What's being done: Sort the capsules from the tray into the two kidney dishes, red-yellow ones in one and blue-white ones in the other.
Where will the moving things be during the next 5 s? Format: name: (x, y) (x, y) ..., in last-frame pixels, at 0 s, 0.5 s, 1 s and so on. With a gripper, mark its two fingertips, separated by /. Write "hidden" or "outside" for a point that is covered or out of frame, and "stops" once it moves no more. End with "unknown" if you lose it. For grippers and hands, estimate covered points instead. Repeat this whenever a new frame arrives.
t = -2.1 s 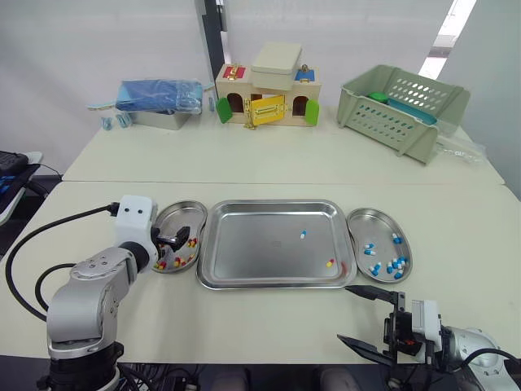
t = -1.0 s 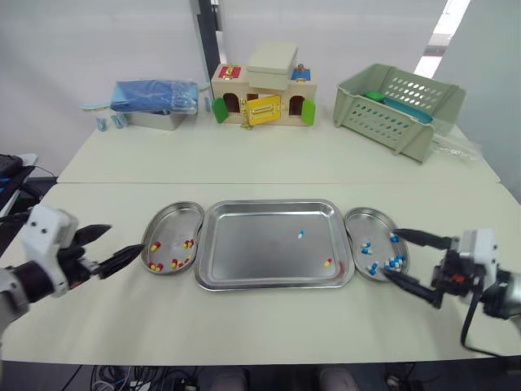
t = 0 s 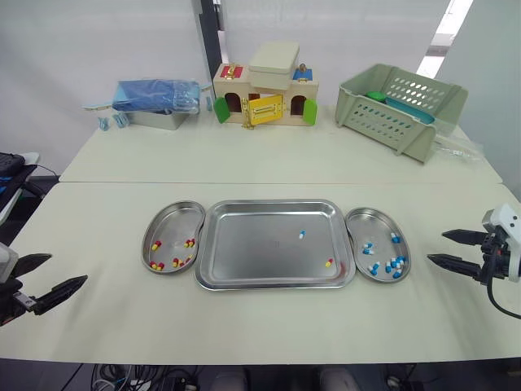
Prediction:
blue-white capsule: (300, 235) (300, 235) (300, 235) (300, 235) (300, 235) (299, 234) (297, 235) (337, 234) (374, 241) (369, 243) (367, 244)
left gripper: (88, 276)/(52, 255) (189, 296)/(160, 264) (214, 325)/(183, 288) (235, 346)/(202, 306) (236, 342)/(203, 304) (234, 340)/(200, 303) (232, 340)/(199, 303) (240, 351)/(213, 303) (243, 350)/(223, 296) (243, 345)/(222, 294) (195, 304)/(169, 267)
right gripper: (427, 256)/(441, 234) (422, 251)/(434, 229) (352, 248)/(365, 222) (293, 247)/(306, 218) (285, 245)/(298, 224) (289, 240)/(299, 228) (293, 239)/(299, 231) (335, 239)/(338, 231) (369, 246)/(373, 237) (371, 254)/(384, 232) (399, 251)/(415, 226)

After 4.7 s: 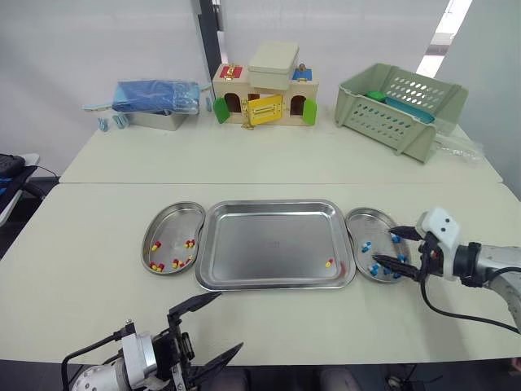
left gripper: (243, 343)/(222, 292) (163, 279)/(133, 249) (70, 265)/(28, 249) (75, 264)/(36, 245) (153, 251)/(126, 222) (260, 235)/(239, 202) (309, 234)/(282, 207) (322, 246)/(293, 225) (333, 261)/(308, 245) (334, 262)/(316, 252) (329, 255)/(321, 251)
right gripper: (372, 257)/(388, 231) (417, 248)/(433, 223) (430, 251)/(446, 229) (425, 261)/(439, 236) (395, 299)/(404, 263) (366, 326)/(377, 286) (362, 328)/(377, 289) (363, 328)/(380, 290) (366, 325)/(384, 290) (365, 323)/(385, 288) (364, 320)/(384, 287)

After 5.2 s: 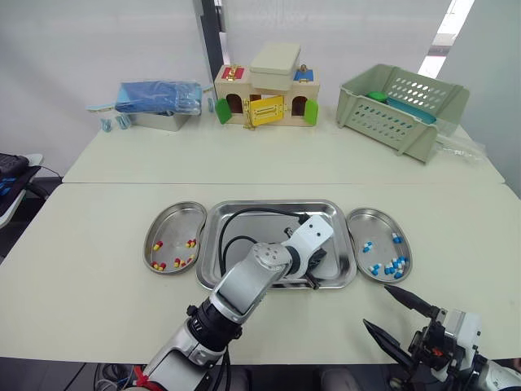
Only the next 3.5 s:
left gripper: (326, 253)/(322, 251) (314, 237)/(310, 234) (253, 223)/(250, 220) (187, 224)/(184, 220) (165, 230)/(162, 227) (170, 229)/(155, 222) (160, 229)/(127, 217) (90, 253)/(51, 239)
right gripper: (363, 319)/(383, 286) (361, 317)/(382, 284) (357, 323)/(375, 285) (351, 327)/(361, 282) (348, 325)/(355, 278) (354, 321)/(360, 275) (370, 308)/(377, 266) (416, 261)/(431, 236)

